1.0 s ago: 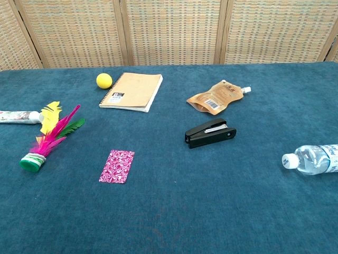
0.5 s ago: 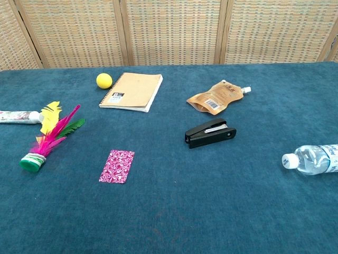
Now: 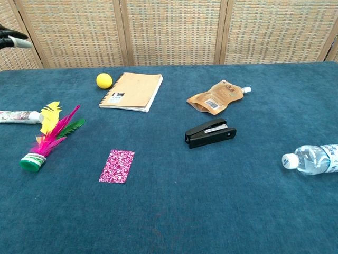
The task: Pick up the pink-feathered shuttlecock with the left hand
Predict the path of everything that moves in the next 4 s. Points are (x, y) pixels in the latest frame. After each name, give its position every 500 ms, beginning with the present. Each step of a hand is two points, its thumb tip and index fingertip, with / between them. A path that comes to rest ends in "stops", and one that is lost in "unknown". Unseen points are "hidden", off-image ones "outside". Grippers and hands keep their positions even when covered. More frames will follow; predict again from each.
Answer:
pink-feathered shuttlecock: (51, 137) (51, 137) (52, 136) (54, 134) (50, 132) (51, 108) (51, 91) (65, 97) (42, 101)
left robot hand: (0, 87)/(32, 46) (41, 120)/(92, 90) (55, 126)/(96, 111) (57, 123)/(74, 116) (56, 116)/(62, 114) (46, 91)/(50, 89) (36, 80)/(40, 78) (27, 99)/(76, 66) (5, 100)/(49, 55)

